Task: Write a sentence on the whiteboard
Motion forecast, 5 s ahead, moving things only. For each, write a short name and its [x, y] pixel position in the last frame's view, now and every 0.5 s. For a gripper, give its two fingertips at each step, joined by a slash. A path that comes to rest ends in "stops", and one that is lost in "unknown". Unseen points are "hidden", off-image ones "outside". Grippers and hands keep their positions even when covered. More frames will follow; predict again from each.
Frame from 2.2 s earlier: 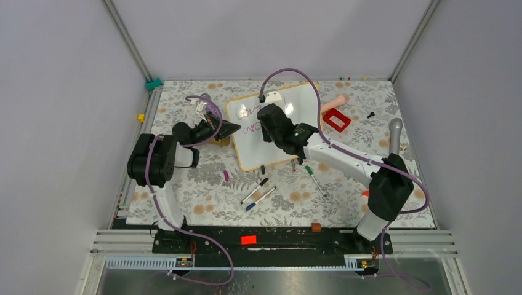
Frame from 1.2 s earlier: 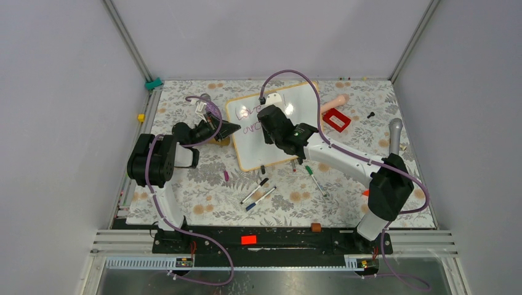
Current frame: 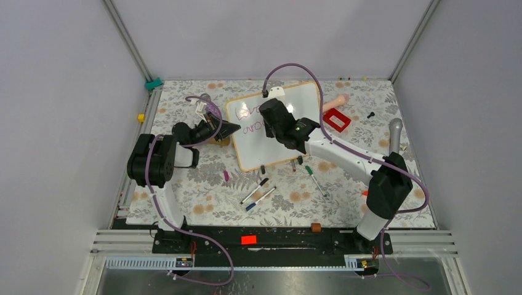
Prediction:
robot's right gripper: [271, 124]/[273, 124] [270, 126]/[272, 125] [270, 129]/[272, 128] [273, 130]/[274, 130] [276, 124]/[278, 124] [276, 135]/[278, 135] [272, 125]/[273, 125] stops

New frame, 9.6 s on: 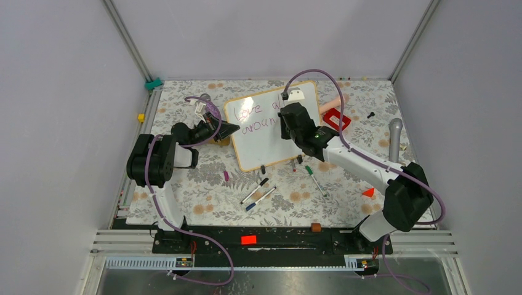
magenta marker: [282, 117] hidden hidden hidden hidden hidden hidden hidden hidden hidden [294, 125]

